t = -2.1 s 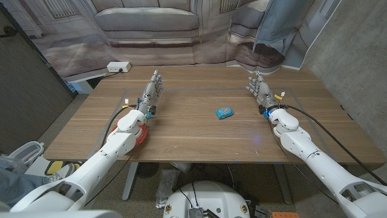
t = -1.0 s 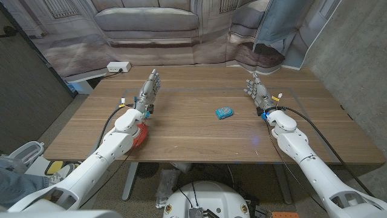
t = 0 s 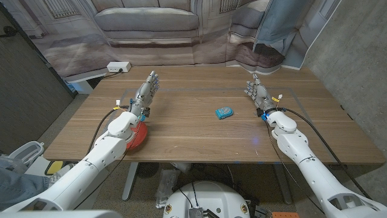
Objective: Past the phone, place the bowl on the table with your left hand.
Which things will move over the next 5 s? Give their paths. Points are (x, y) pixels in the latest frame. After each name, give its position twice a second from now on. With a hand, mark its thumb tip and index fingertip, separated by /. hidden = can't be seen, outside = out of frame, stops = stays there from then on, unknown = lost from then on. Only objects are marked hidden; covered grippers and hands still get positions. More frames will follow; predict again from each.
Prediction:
left robot hand: (153, 71)/(157, 75) (149, 71)/(154, 74) (148, 71)/(152, 74) (145, 73)/(151, 75) (142, 73)/(148, 75) (140, 75)/(147, 76) (137, 77)/(144, 78) (134, 79)/(141, 80) (131, 81)/(138, 81) (129, 82)/(136, 82) (127, 84)/(135, 83)

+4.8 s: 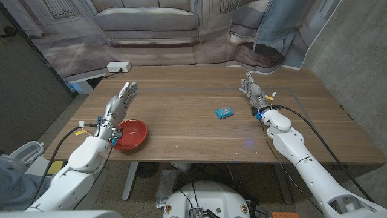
left robot hand: (128, 83)/(135, 83) (126, 85)/(134, 84) (125, 87)/(133, 85) (124, 90)/(132, 87) (122, 92)/(130, 89) (122, 95)/(130, 92) (122, 97)/(129, 93) (120, 100)/(127, 95) (119, 103)/(124, 99) (117, 106)/(122, 101) (117, 109)/(120, 104)

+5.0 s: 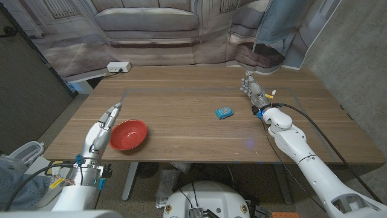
left robot hand: (117, 109)/(120, 104) (119, 113)/(119, 106) (121, 115)/(118, 108) (123, 117)/(117, 110) (125, 119)/(118, 112) (128, 121)/(119, 113) (131, 124)/(119, 115) (133, 127)/(120, 118) (133, 129)/(119, 119) (134, 129)/(121, 119) (135, 131)/(121, 121)

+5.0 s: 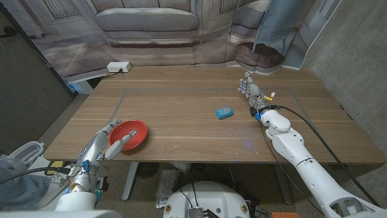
left robot hand: (135, 131)/(121, 121) (137, 134)/(121, 122) (139, 137)/(120, 123) (141, 140)/(121, 124) (143, 141)/(122, 125) (143, 142)/(123, 125) (144, 143)/(125, 126) (145, 145)/(127, 127) (146, 147)/(128, 130) (145, 147)/(129, 130) (147, 146)/(131, 129)

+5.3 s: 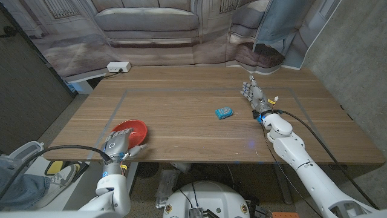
left robot hand: (148, 145)/(132, 128) (151, 146)/(137, 130) (153, 145)/(139, 131) (152, 146)/(140, 132) (149, 146)/(140, 134) (146, 144)/(141, 135) (143, 143)/(141, 136) stops

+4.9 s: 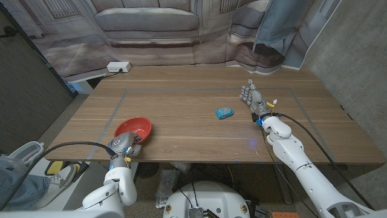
red bowl: (132, 131) (131, 131) (130, 131) (129, 130) (128, 127) (125, 121) (124, 119) (123, 116) (121, 113) (120, 110) (120, 107)
left robot hand: (140, 144)/(140, 137) (138, 142)/(138, 135) (136, 141)/(135, 133) (135, 139)/(134, 130) (134, 136)/(133, 127) (131, 131)/(131, 122) (130, 129)/(129, 120) (128, 127)/(127, 117) (127, 123)/(126, 114) (126, 120)/(124, 111) (125, 116)/(124, 108)

